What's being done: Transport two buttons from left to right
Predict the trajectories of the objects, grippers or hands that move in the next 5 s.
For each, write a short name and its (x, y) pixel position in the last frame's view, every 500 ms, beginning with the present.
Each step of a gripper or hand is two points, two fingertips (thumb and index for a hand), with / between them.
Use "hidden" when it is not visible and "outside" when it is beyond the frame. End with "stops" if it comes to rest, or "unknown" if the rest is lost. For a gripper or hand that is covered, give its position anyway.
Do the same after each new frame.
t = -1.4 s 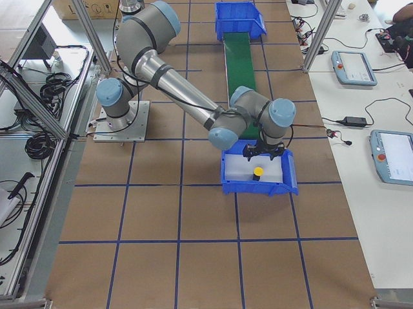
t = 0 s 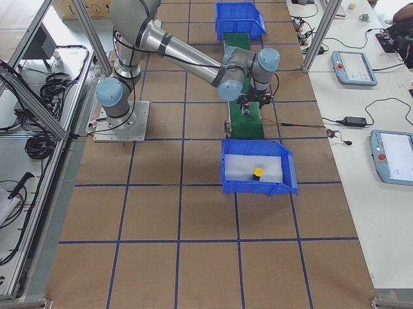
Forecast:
red push button: (246, 109) (248, 109) (251, 108) (251, 119) (251, 141) (250, 162) (249, 164) stops
robot gripper: (241, 108)/(261, 108) (244, 108)/(259, 108) (246, 108)/(257, 108) (248, 120)/(256, 119) (247, 142)/(255, 141) (246, 163)/(254, 162) (245, 160)/(260, 159) (244, 154)/(266, 151) (241, 106)/(265, 109) (239, 84)/(258, 85) (236, 70)/(248, 68)

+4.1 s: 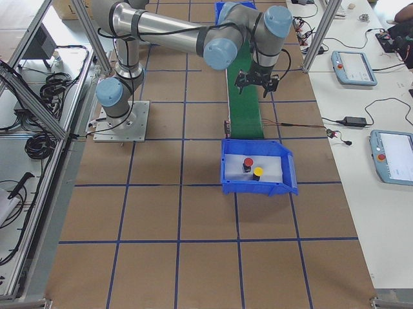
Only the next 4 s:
robot gripper: (240, 93)/(265, 97) (238, 80)/(255, 80) (236, 67)/(245, 63) (234, 53)/(236, 46) (233, 53)/(235, 45) (233, 53)/(235, 45) (233, 54)/(235, 46) stops
human hand: outside outside outside (386, 26)/(379, 22) (390, 25)/(384, 23) (394, 25)/(388, 24) (397, 32)/(392, 33) (396, 43)/(392, 45) (387, 37)/(381, 37)

